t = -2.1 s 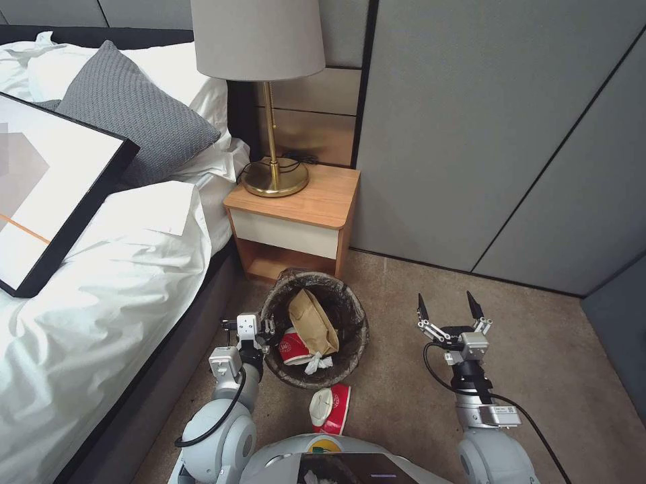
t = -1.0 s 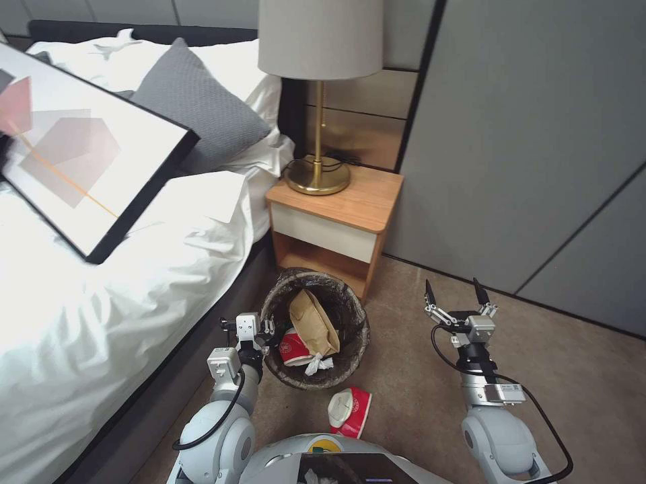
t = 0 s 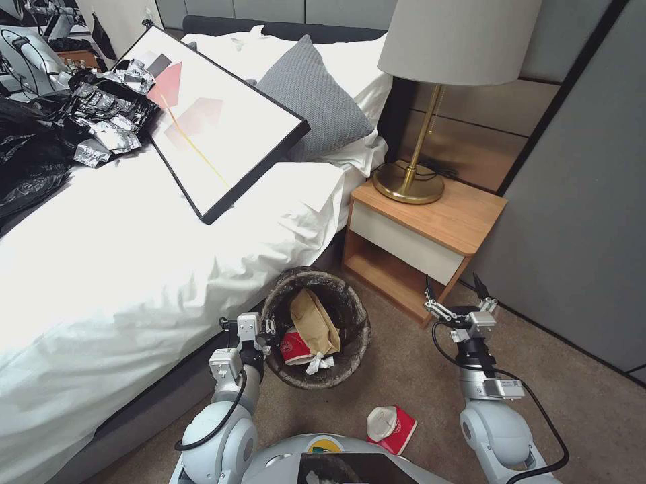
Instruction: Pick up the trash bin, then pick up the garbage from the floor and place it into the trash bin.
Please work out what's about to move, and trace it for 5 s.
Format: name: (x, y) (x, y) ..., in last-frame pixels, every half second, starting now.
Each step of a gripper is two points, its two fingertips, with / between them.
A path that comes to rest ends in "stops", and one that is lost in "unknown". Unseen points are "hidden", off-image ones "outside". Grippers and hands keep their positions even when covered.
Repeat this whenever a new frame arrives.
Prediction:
crushed red and white paper cup: (391, 429) (387, 414) (384, 399) (383, 393) (383, 393) (383, 393) (383, 393) (383, 396) (388, 395) (394, 385) (396, 348)
robot's right gripper: (475, 274)/(429, 276) (473, 274)/(428, 276) (475, 271)/(429, 273) (448, 278)/(408, 279) (428, 329)/(395, 333) (409, 357)/(378, 364) (402, 370)/(372, 377) (400, 382)/(380, 385) (390, 385)/(385, 386) (392, 381)/(392, 381) (402, 338)/(402, 338)

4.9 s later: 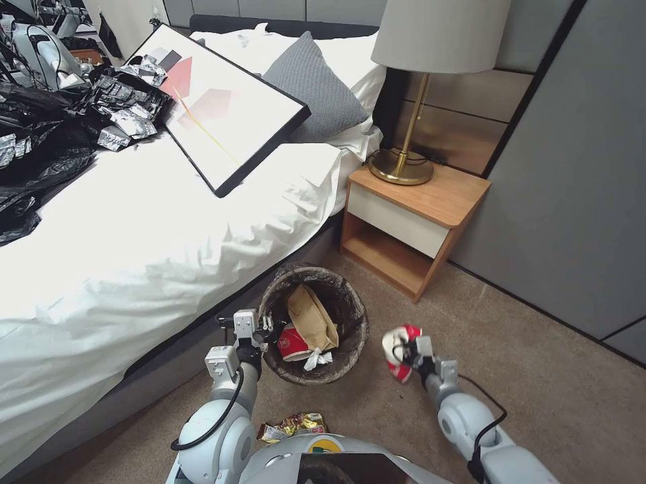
crushed red and white paper cup: (403, 352) (371, 335) (339, 317) (313, 306) (309, 317) (306, 329) (318, 331) (330, 331) (327, 333) stops
robot's right gripper: (400, 358)/(400, 358) (406, 254)/(406, 254) (357, 239)/(357, 239) (318, 292)/(318, 292) (316, 307)/(315, 308) (323, 316)/(308, 327) (338, 319)/(311, 336) (348, 308)/(318, 325) (408, 252)/(364, 270) (482, 286)/(432, 286) (480, 296)/(432, 295)

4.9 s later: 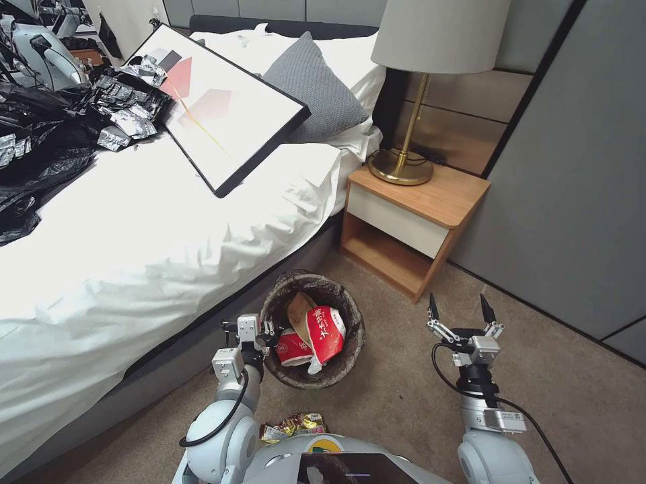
round trash bin with dark liner: (313, 331) (313, 329) (313, 328) (313, 328) (314, 327) (315, 327) (315, 326) (314, 325) (313, 322) (311, 319) (309, 317)
crushed red and white paper cup: (325, 334) (325, 332) (325, 331) (325, 331) (327, 331) (327, 330) (328, 328) (327, 327) (326, 324) (324, 321) (323, 319)
gold foil snack wrapper: (293, 429) (294, 426) (297, 413) hidden hidden hidden (354, 362) (379, 370) stops
robot's left gripper: (271, 307)/(273, 307) (271, 306)/(272, 306) (271, 305)/(272, 305) (271, 305)/(272, 305) (272, 305)/(273, 305) (272, 304)/(273, 304) (272, 303)/(273, 303) (272, 302)/(273, 302) (271, 300)/(272, 300) (265, 295)/(267, 295) (267, 296)/(268, 295)
robot's right gripper: (482, 296)/(433, 295) (471, 295)/(424, 296) (470, 294)/(423, 295) (474, 291)/(425, 293) (474, 289)/(425, 291) (474, 284)/(424, 287) (473, 279)/(423, 284) (470, 280)/(421, 285) (462, 282)/(414, 290) (416, 301)/(386, 321) (406, 337)/(389, 364)

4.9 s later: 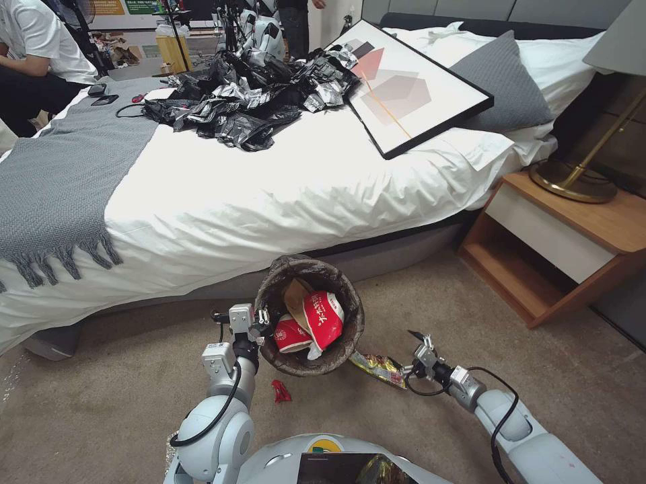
round trash bin with dark liner: (309, 317) (311, 320) (312, 323) (312, 322) (312, 322) (313, 322) (317, 330) (324, 340) stops
crushed red and white paper cup: (323, 319) (324, 323) (325, 326) (324, 324) (324, 323) (325, 322) (328, 329) (335, 339) stops
gold foil snack wrapper: (380, 370) (380, 370) (383, 371) (385, 367) (387, 362) (390, 358) (411, 257) (330, 264) (299, 320) (301, 337) (306, 344)
robot's left gripper: (266, 295)/(267, 295) (268, 298)/(270, 298) (270, 301)/(271, 301) (270, 300)/(271, 300) (270, 300)/(271, 300) (270, 300)/(271, 300) (271, 300)/(272, 300) (279, 311)/(280, 311) stops
robot's right gripper: (409, 331)/(388, 356) (402, 350)/(389, 379) (395, 353)/(383, 382) (391, 363)/(385, 378) (388, 369)/(388, 370) (391, 362)/(391, 362) (396, 312)/(396, 312) (378, 251)/(378, 251) (299, 337)/(298, 338) (310, 336)/(305, 346) (318, 326)/(301, 360)

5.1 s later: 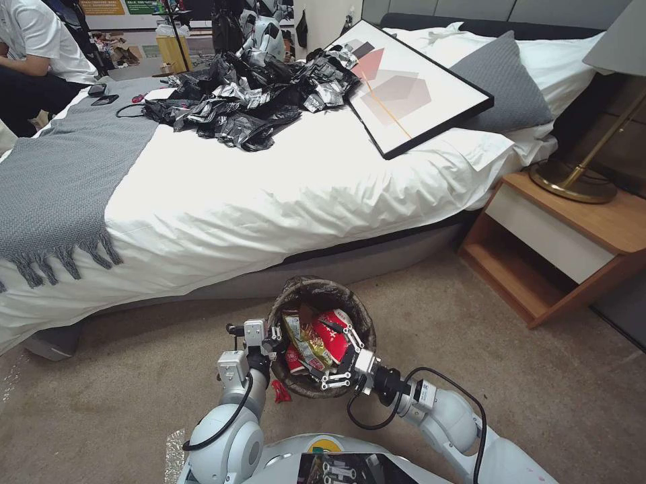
robot's right gripper: (320, 324)/(301, 363) (331, 289)/(304, 333) (403, 234)/(357, 260) (482, 274)/(432, 277) (467, 281)/(422, 284) (466, 278)/(421, 281) (465, 278)/(420, 282) (463, 277)/(418, 281) (460, 277)/(416, 282) (449, 282)/(406, 290) (445, 285)/(403, 293)

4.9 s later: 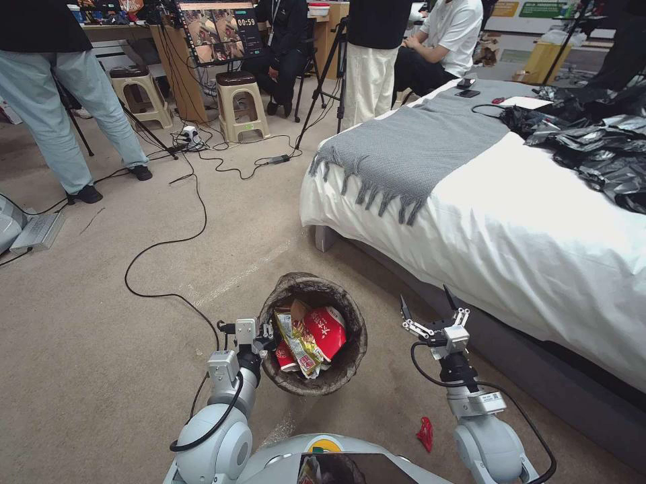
robot's right gripper: (444, 286)/(402, 295) (452, 282)/(409, 288) (451, 281)/(408, 287) (455, 276)/(411, 282) (451, 308)/(410, 311) (446, 375)/(409, 379) (448, 411)/(411, 417) (447, 411)/(411, 416) (444, 423)/(408, 424) (443, 419)/(408, 419) (442, 415)/(407, 415)

